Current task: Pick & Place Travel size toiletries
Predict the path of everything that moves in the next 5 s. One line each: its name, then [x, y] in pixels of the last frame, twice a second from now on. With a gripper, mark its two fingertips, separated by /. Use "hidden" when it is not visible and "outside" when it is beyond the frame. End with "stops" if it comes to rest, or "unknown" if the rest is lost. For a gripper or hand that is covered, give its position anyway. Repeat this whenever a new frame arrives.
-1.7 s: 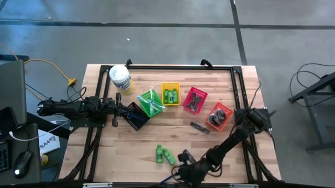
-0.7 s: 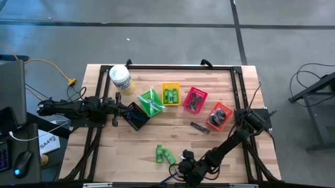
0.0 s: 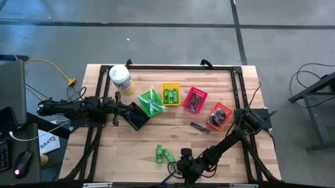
blue pen: [169, 178] [169, 178] [169, 177] [171, 176] [173, 175] [173, 152] [163, 144] [157, 127] [154, 124] stops
robot's left gripper: [133, 108]/[133, 108] [133, 107]/[133, 107] [133, 107]/[133, 107] [133, 107]/[133, 107] [133, 107]/[133, 107] [132, 114]/[132, 114] [139, 122]/[137, 129] [153, 125]/[151, 135] [154, 124]/[152, 134] [157, 116]/[156, 126] [157, 120]/[156, 125]
robot's right gripper: [178, 174]/[177, 166] [175, 174]/[175, 166] [176, 172]/[175, 166] [176, 170]/[176, 168] [176, 167]/[176, 166] [178, 143]/[178, 143] [165, 136]/[165, 136] [159, 123]/[159, 123] [156, 119]/[156, 119] stops

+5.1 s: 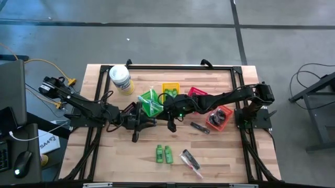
blue pen: [154, 122] [154, 122] [142, 122] [132, 114] [126, 110] [126, 110] [127, 111] [132, 115] [137, 117] stops
robot's left gripper: [156, 123]/[156, 125] [156, 125]/[156, 126] [147, 123]/[147, 124] [132, 111]/[132, 112] [125, 105]/[126, 106] [126, 105]/[126, 106] [128, 107]/[128, 107] [137, 111]/[137, 112] [143, 115]/[143, 115] [139, 115]/[139, 116] [139, 117]/[138, 119]
robot's right gripper: [157, 118]/[157, 118] [156, 118]/[157, 113] [162, 121]/[162, 112] [173, 131]/[172, 127] [200, 123]/[200, 123] [213, 112]/[213, 112] [212, 112]/[212, 112] [211, 112]/[211, 112] stops

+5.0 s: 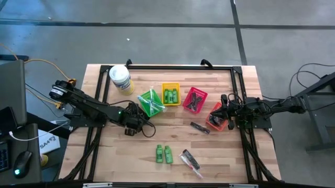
blue pen: [136, 116] [136, 116] [130, 114] [126, 113] [127, 115] [128, 118] [128, 120] [129, 119] [129, 119] [131, 116] [132, 116]
robot's left gripper: [139, 117]/[138, 119] [142, 115]/[141, 119] [137, 114]/[137, 114] [126, 109]/[126, 109] [130, 112]/[130, 112] [130, 118]/[130, 118] [129, 121]/[129, 121] [128, 125]/[128, 125] [131, 119]/[131, 119] [130, 109]/[130, 109] [131, 108]/[131, 108]
robot's right gripper: [211, 114]/[211, 114] [211, 114]/[211, 114] [211, 115]/[211, 115] [210, 112]/[210, 112] [210, 110]/[210, 110] [214, 106]/[214, 106] [213, 112]/[213, 111] stops

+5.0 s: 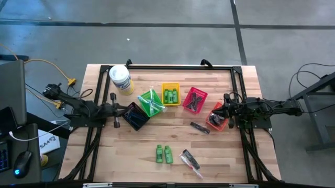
robot's left gripper: [131, 108]/[131, 108] [134, 109]/[134, 109] [133, 108]/[133, 108] [133, 108]/[133, 108] [138, 104]/[138, 104] [135, 102]/[135, 102] [132, 104]/[132, 104] [132, 106]/[132, 106] [132, 105]/[132, 105] stops
robot's right gripper: [212, 112]/[212, 112] [211, 112]/[211, 112] [211, 113]/[211, 113] [211, 112]/[211, 112] [211, 112]/[211, 112] [211, 112]/[211, 112] [211, 112]/[211, 112] [211, 112]/[211, 112] [207, 111]/[207, 111] [201, 110]/[201, 110] [196, 117]/[196, 115]

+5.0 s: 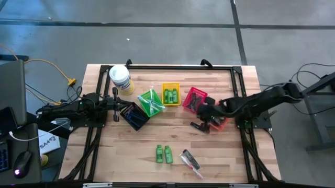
robot's right gripper: [196, 117]/[196, 115] [194, 129]/[195, 122] [195, 131]/[197, 124] [197, 130]/[198, 123] [196, 133]/[197, 126] [196, 135]/[196, 130] [196, 135]/[196, 132] [195, 133]/[195, 133] [194, 131]/[194, 131] [193, 129]/[193, 129] [193, 127]/[193, 127]

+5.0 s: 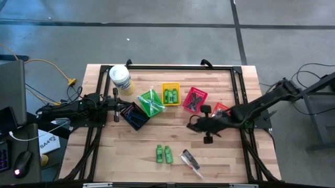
black item in plastic wrapper: [194, 127] [203, 121] [213, 115] [216, 113] [216, 114] [214, 118] stops
robot's right gripper: [193, 127]/[193, 127] [205, 119]/[205, 119] [214, 111]/[214, 111] [216, 111]/[216, 111] [215, 110]/[215, 110] [213, 114]/[213, 114] [212, 115]/[212, 115] [211, 116]/[211, 116] [211, 116]/[211, 116] [211, 114]/[211, 114] [212, 107]/[212, 107]

